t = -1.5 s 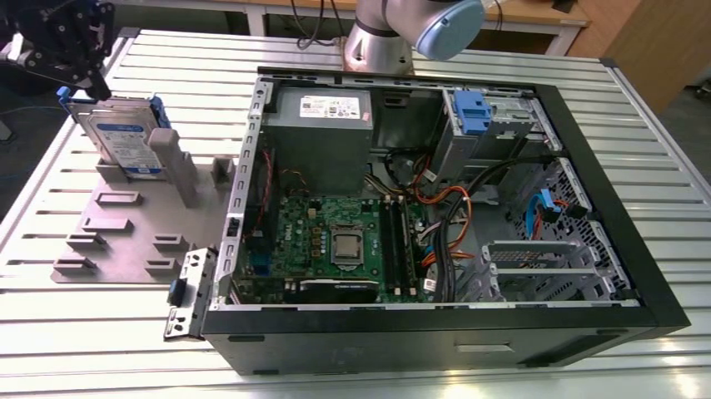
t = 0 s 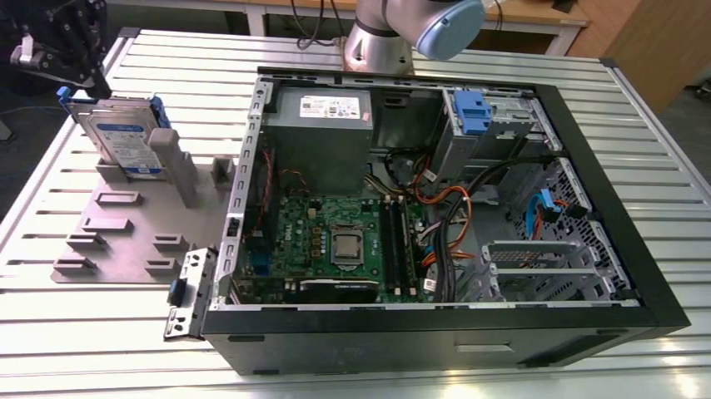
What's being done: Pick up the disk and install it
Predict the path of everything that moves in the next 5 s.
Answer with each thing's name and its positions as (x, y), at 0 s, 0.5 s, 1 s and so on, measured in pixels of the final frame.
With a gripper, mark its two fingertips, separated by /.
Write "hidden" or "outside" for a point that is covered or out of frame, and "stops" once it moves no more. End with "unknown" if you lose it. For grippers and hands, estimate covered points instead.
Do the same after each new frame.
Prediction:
gripper: (105, 103)/(105, 104) (106, 103)/(105, 104) (108, 103)/(108, 103) (109, 103)/(108, 103) (109, 102)/(108, 104) (113, 96)/(104, 110) (116, 91)/(100, 114) (118, 91)/(101, 117) (121, 94)/(106, 120) (122, 97)/(109, 123) (122, 101)/(109, 127)

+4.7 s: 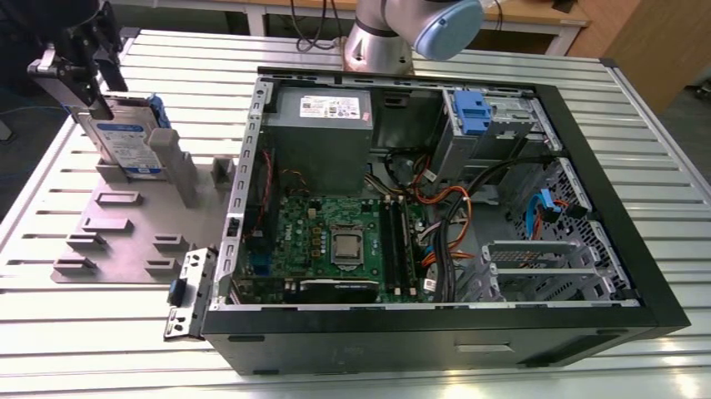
gripper: (122, 99)/(109, 125) (122, 103)/(110, 129) (123, 106)/(112, 132) (125, 108)/(114, 134) (126, 108)/(113, 134) (126, 107)/(114, 133) (127, 107)/(115, 133) (128, 107)/(115, 133) (127, 110)/(117, 131) stops

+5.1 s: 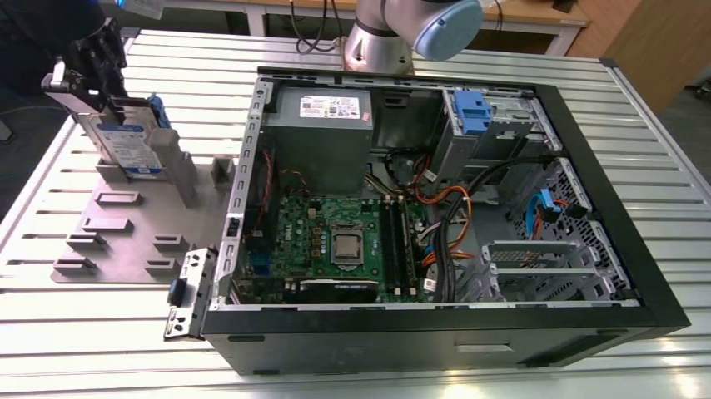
hard disk in blue caddy: (124, 136) (124, 137) (124, 137) (124, 137) (124, 137) (124, 137) (124, 135) (123, 134) (123, 134) (118, 126) (112, 117)
gripper: (126, 114)/(118, 131) (126, 114)/(117, 132) (126, 115)/(117, 132) (125, 117)/(118, 131) (125, 118)/(118, 131) (124, 118)/(118, 131) (123, 115)/(116, 129) (122, 113)/(115, 127) (122, 113)/(115, 127) (120, 110)/(113, 123) (112, 96)/(105, 109)

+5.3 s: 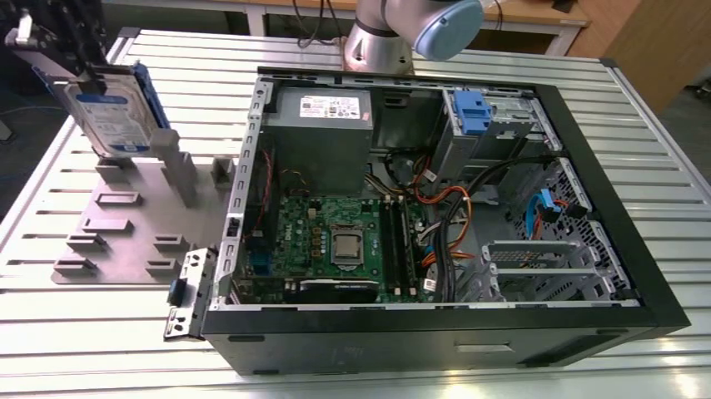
hard disk in blue caddy: (109, 111) (99, 97) (91, 81) (83, 65) (80, 58) (77, 50) (74, 43) (71, 35) (80, 33) (99, 34) (121, 35)
gripper: (107, 87)/(100, 100) (99, 71)/(91, 84) (89, 54)/(81, 67) (79, 35)/(69, 48) (68, 14)/(57, 27) outside/(45, 7) outside outside outside outside outside

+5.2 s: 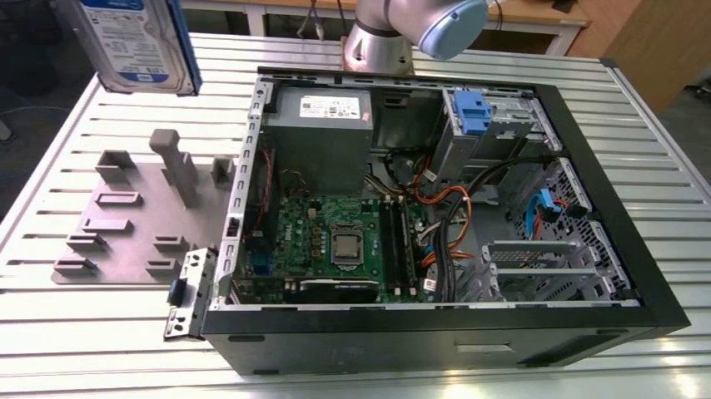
hard disk in blue caddy: (130, 35) (151, 37) (172, 38) (193, 39) (215, 40) (232, 41) (249, 42) (264, 41) (277, 40) (290, 38) (309, 39)
gripper: outside outside/(134, 1) outside/(158, 2) outside/(183, 4) outside/(207, 5) outside/(231, 7) outside/(252, 8) outside/(253, 3) outside/(261, 0) outside/(284, 2) outside/(307, 4)

